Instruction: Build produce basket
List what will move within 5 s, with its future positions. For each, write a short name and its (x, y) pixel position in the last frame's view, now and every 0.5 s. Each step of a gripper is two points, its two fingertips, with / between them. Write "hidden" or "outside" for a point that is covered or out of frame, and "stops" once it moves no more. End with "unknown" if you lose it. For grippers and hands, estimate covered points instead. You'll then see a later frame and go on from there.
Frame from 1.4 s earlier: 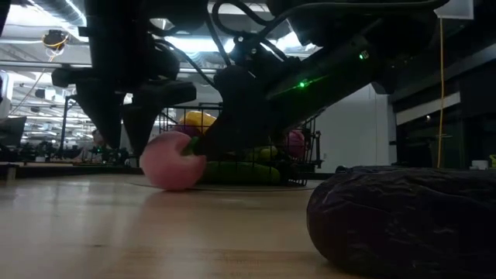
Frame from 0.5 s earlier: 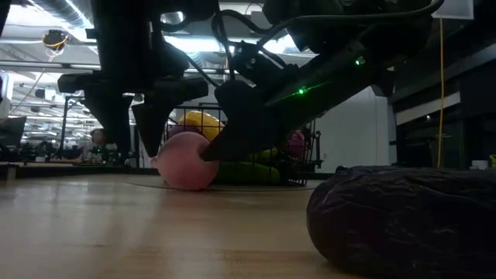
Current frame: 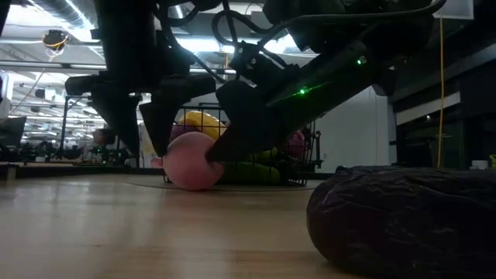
pink peach: (194, 161) (228, 157) (262, 153) (291, 154) (313, 162) (290, 165) (303, 166) (305, 166) (303, 166) (300, 166) (290, 165)
robot's left gripper: (143, 151)/(167, 154) (144, 151)/(168, 153) (135, 150)/(158, 153) (132, 149)/(155, 152) (132, 149)/(155, 152) (227, 148)/(251, 140) (235, 174)/(263, 164) (245, 179)/(274, 167) stops
robot's right gripper: (207, 157)/(211, 157) (218, 168)/(218, 168) (245, 152)/(245, 152) (271, 80)/(271, 80) (340, 120)/(340, 119) (362, 157)/(362, 157) (348, 158)/(348, 158) (337, 175)/(336, 175) (344, 178)/(341, 179) (342, 179)/(340, 180) (327, 171)/(329, 173)

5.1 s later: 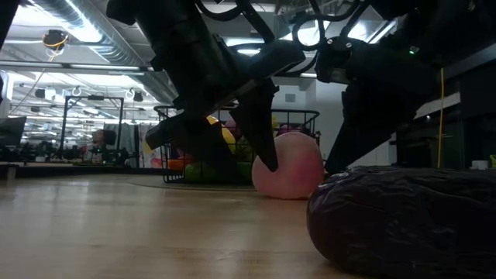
pink peach: (288, 165) (291, 165) (294, 166) (297, 166) (291, 166) (284, 165) (294, 153) (304, 142) (294, 45) (270, 17) (246, 54)
robot's left gripper: (247, 178)/(276, 165) (247, 177)/(276, 165) (247, 177)/(276, 165) (247, 177)/(276, 165) (247, 177)/(276, 165) (247, 177)/(276, 165) (247, 177)/(276, 164) (236, 159)/(264, 146) (230, 152)/(259, 136) (230, 149)/(258, 134) (232, 148)/(259, 133)
robot's right gripper: (326, 172)/(328, 173) (340, 184)/(338, 181) (341, 184)/(337, 180) (332, 180)/(328, 176) (327, 177)/(322, 174) (322, 174)/(322, 174) (328, 177)/(328, 177) (331, 138)/(331, 138) (316, 55)/(316, 55) (283, 30)/(283, 30) (267, 62)/(267, 62)

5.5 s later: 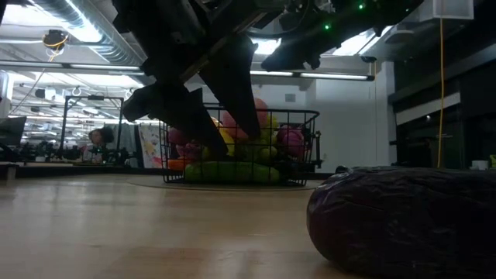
robot's left gripper: (232, 148)/(260, 133) (231, 148)/(259, 134) (231, 148)/(259, 134) (216, 144)/(232, 130) (188, 21)/(188, 4) (156, 56)/(146, 37) (136, 82)/(122, 70) (119, 81)/(97, 62) (117, 83)/(98, 70) (119, 72)/(101, 58) (120, 72)/(101, 57)
robot's right gripper: (261, 66)/(266, 69) (284, 57)/(287, 67) (405, 98)/(403, 112) outside/(485, 95) outside/(494, 85) (494, 64)/(472, 85) (423, 78)/(412, 89) (415, 81)/(407, 92) (428, 77)/(418, 90) (401, 42)/(394, 62) (377, 12)/(369, 42)

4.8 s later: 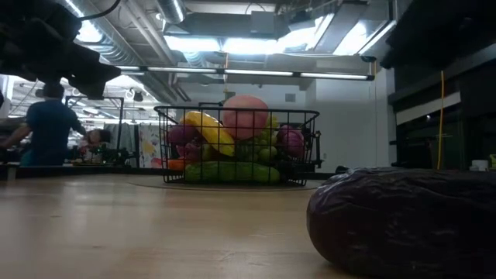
dark purple eggplant: (419, 222) (419, 222) (419, 222) (419, 222) (404, 212) (389, 202) (326, 104) (272, 56) (258, 88) (253, 111) (248, 113)
robot's right gripper: (392, 45)/(387, 65) outside outside outside outside outside/(453, 264) (331, 118)/(333, 114) (267, 52)/(269, 51) (253, 107)/(255, 106) (239, 104)/(243, 104) (241, 69)/(245, 71)

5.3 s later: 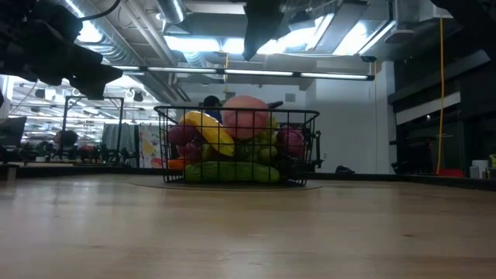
robot's right gripper: (243, 56)/(246, 59) (283, 63)/(283, 67) (262, 55)/(263, 60) (236, 45)/(239, 51) (229, 51)/(236, 54) (271, 75)/(278, 74) (270, 59)/(277, 59) (252, 81)/(260, 81) (262, 97)/(270, 97) (240, 29)/(246, 40) (251, 77)/(256, 86)

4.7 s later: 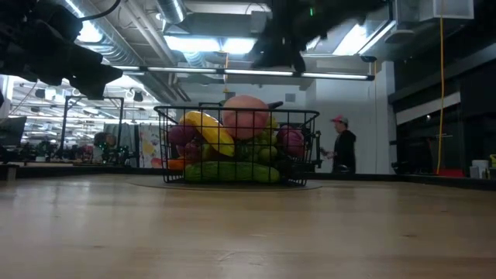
robot's right gripper: (243, 53)/(250, 63) (256, 86)/(262, 94) (269, 113)/(275, 121) (262, 97)/(266, 106) (257, 80)/(259, 91) (284, 32)/(283, 45) (338, 39)/(335, 52) (368, 26)/(363, 39) (380, 23)/(375, 35) (394, 26)/(387, 38) (391, 75)/(385, 83)

